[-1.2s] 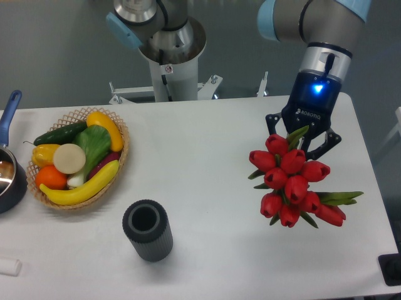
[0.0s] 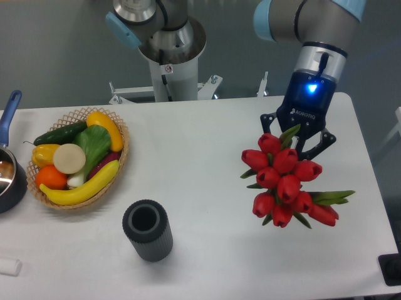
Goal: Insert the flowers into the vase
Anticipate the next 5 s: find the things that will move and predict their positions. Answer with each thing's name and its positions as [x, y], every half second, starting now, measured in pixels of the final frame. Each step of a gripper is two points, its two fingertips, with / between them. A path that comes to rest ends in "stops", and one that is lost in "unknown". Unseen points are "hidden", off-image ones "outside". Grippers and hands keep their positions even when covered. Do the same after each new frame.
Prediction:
red tulip bouquet: [288, 182] [234, 197] [165, 166] [135, 149] [117, 145] [113, 151] [114, 166] [123, 182] [132, 199] [138, 207] [138, 213]
gripper: [287, 178]/[275, 174] [246, 195]/[235, 190] [176, 181]/[167, 172] [147, 173]/[140, 164] [130, 180]/[124, 171] [125, 181]/[120, 172] [121, 193]/[116, 183] [128, 207]/[123, 197] [138, 215]/[132, 205] [142, 219]/[137, 209] [143, 223]/[137, 212]

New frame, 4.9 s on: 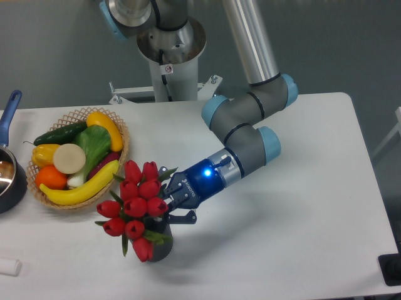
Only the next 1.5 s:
red tulip bouquet: [138, 211] [137, 219] stops
gripper: [143, 222]/[137, 213] [155, 230]/[140, 205] [169, 229]/[146, 195] [219, 180]/[187, 159]

